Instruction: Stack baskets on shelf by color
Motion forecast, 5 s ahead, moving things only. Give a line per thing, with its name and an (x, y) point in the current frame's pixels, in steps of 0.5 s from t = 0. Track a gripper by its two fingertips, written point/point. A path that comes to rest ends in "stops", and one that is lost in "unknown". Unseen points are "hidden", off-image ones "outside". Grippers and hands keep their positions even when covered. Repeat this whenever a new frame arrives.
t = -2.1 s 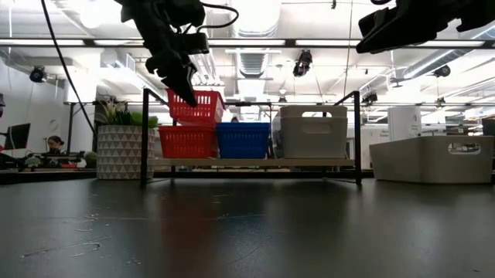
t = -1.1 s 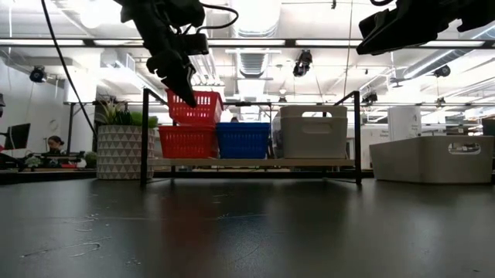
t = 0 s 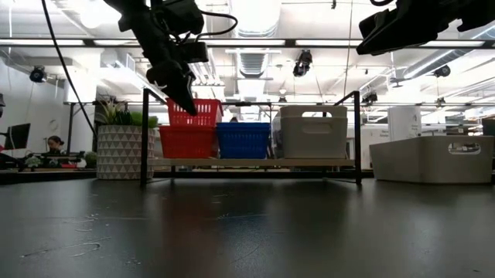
red plastic basket: (194, 117) (194, 117) (192, 126) (190, 134) (189, 140) stops
grey plastic basket: (432, 160) (432, 160) (432, 160) (432, 160) (432, 160) (432, 160) (432, 160) (431, 160) (430, 159) (427, 159) (420, 126)
left gripper: (194, 116)/(196, 113) (194, 116)/(196, 113) (211, 86)/(213, 83) (227, 55)/(230, 53) (241, 32)/(242, 30) (249, 19)/(249, 20) (255, 8)/(254, 11) (254, 5)/(253, 9) (254, 6)/(253, 10) (254, 10)/(252, 13) (252, 2)/(251, 6)
right gripper: (357, 49)/(358, 53) (357, 49)/(358, 53) (355, 51)/(357, 55) (354, 53)/(356, 57) (373, 65)/(372, 68) (420, 91)/(414, 92) (455, 116)/(444, 114) (438, 133)/(429, 128) (423, 142)/(418, 139) (419, 151)/(417, 148) (410, 115)/(409, 112)

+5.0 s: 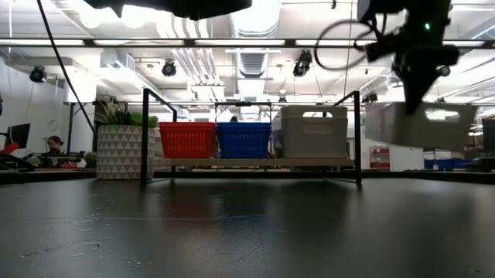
grey plastic basket: (420, 126) (395, 74) (359, 45) (330, 46) (321, 65) (312, 84) (310, 99) (308, 106) (308, 115) stops
left gripper: (252, 2)/(251, 6) (250, 0)/(249, 2) (249, 4)/(247, 7) (243, 11)/(241, 15) (237, 10)/(236, 14) (232, 9)/(230, 14) (231, 9)/(230, 14) (230, 12)/(228, 16) (218, 20)/(216, 24) (181, 14)/(179, 18) (144, 8)/(143, 12)
right gripper: (410, 115)/(409, 112) (381, 60)/(382, 57) (349, 23)/(351, 21) (321, 20)/(323, 19) (307, 46)/(310, 44) (294, 71)/(297, 69) (289, 86)/(295, 82) (289, 85)/(302, 76) (298, 70)/(303, 74) (315, 60)/(318, 63) (331, 49)/(334, 53)

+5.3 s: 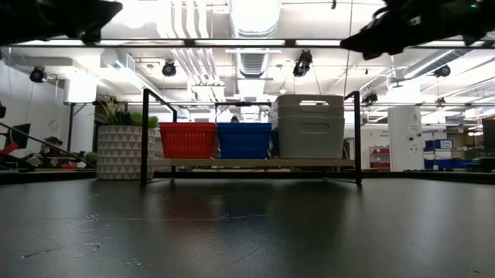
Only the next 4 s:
left gripper: (122, 5)/(121, 8) (119, 22)/(118, 25) outside outside outside outside outside outside outside
right gripper: (341, 42)/(343, 46) (371, 12)/(373, 16) outside outside outside outside outside outside outside

